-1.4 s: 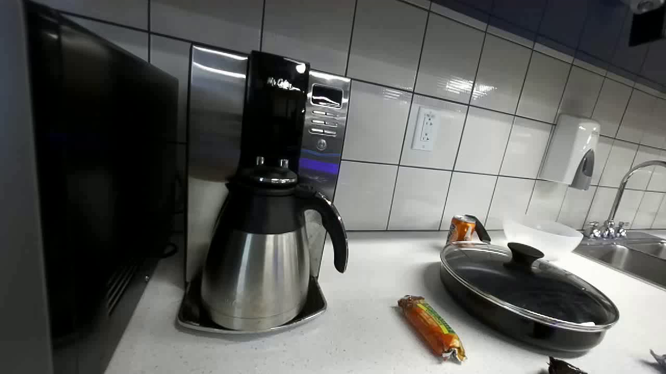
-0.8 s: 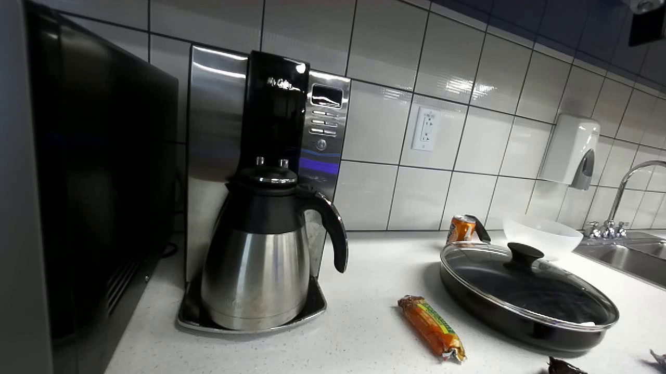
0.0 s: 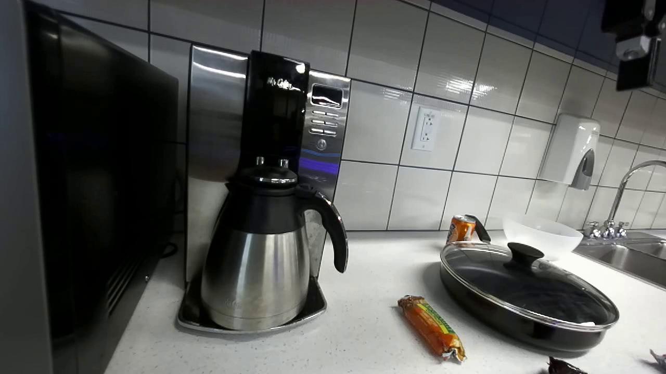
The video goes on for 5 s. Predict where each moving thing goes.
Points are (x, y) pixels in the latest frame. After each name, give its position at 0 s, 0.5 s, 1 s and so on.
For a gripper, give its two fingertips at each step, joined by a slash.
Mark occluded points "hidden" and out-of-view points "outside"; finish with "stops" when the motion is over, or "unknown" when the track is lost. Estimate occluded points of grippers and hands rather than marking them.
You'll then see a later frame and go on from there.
gripper: outside/(635, 90) outside/(625, 156) outside/(624, 208) (656, 235)/(608, 243) (640, 251)/(591, 256) (630, 255)/(581, 256) (608, 260)/(563, 260) (581, 258)/(538, 257) (561, 255)/(519, 254) (544, 255)/(505, 254) (538, 253)/(499, 252)

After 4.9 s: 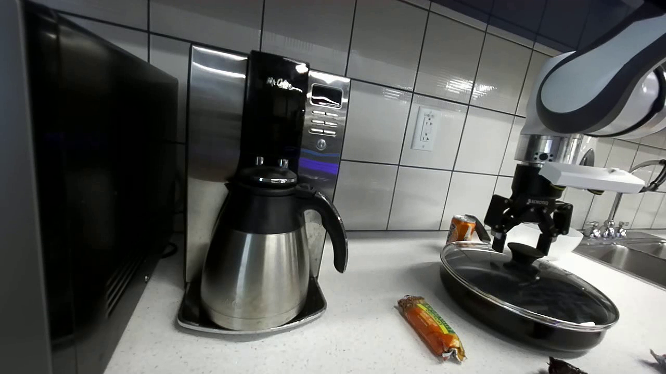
glass pan lid with black knob: (529, 283) (528, 283) (527, 283) (528, 283) (533, 283) (544, 279) (562, 274) (588, 274) (617, 276) (643, 278) (660, 278)
gripper: (538, 253)/(499, 252) (537, 253)/(498, 252) (533, 255)/(500, 254) (532, 258)/(506, 257) (539, 258)/(512, 257) (549, 252)/(522, 251) (565, 245)/(537, 243) (599, 248)/(568, 245) (641, 254)/(606, 249) outside/(636, 253) outside

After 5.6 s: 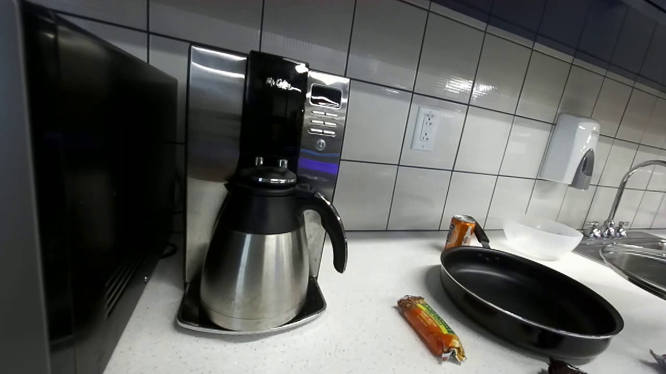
glass pan lid with black knob: (665, 278) (665, 283) (665, 293) (665, 298) (658, 301) (653, 303) stops
gripper: outside outside outside outside outside/(658, 283) outside/(655, 286) outside/(650, 286) outside/(647, 283) outside/(640, 268) outside/(639, 263) outside/(649, 278)

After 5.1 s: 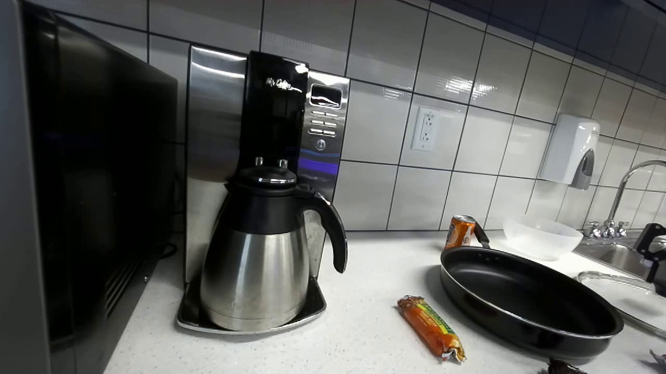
orange wrapped snack bar: (665, 363) (665, 363) (665, 363) (665, 363) (665, 363) (665, 363) (665, 363) (665, 362) (665, 352) (665, 334) (655, 297)
gripper: outside/(652, 284) outside outside outside outside outside outside outside outside outside outside/(649, 290)

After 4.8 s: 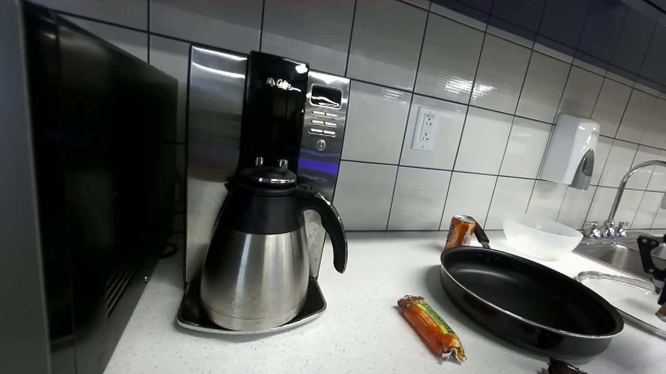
orange wrapped snack bar: (665, 314) (640, 273) (599, 279) (568, 291) (563, 303) (553, 309) stops
gripper: outside/(664, 305) (656, 279)/(623, 269) (607, 273)/(578, 265) (579, 299)/(551, 291) (574, 311)/(547, 303) (582, 311)/(535, 298) (586, 294)/(525, 279) (577, 278)/(515, 264) (547, 269)/(486, 257) (506, 263)/(449, 256) (467, 269)/(413, 265)

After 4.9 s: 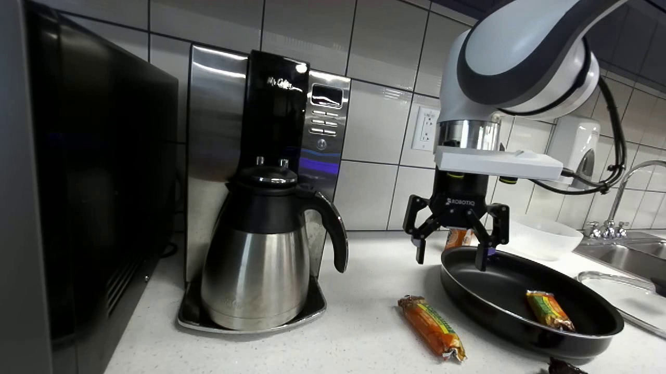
orange wrapped snack bar: (431, 327) (431, 327) (431, 327) (431, 327) (431, 327) (431, 327) (431, 327) (426, 317) (421, 306) (431, 277) (459, 263)
gripper: (477, 268)/(422, 263) (451, 276)/(395, 274) (455, 293)/(401, 292) (456, 302)/(402, 301) (451, 308)/(398, 305) (453, 325)/(397, 321) (453, 331)/(398, 326) (434, 331)/(406, 328) (430, 313)/(405, 310) (433, 276)/(410, 274) (462, 263)/(439, 260)

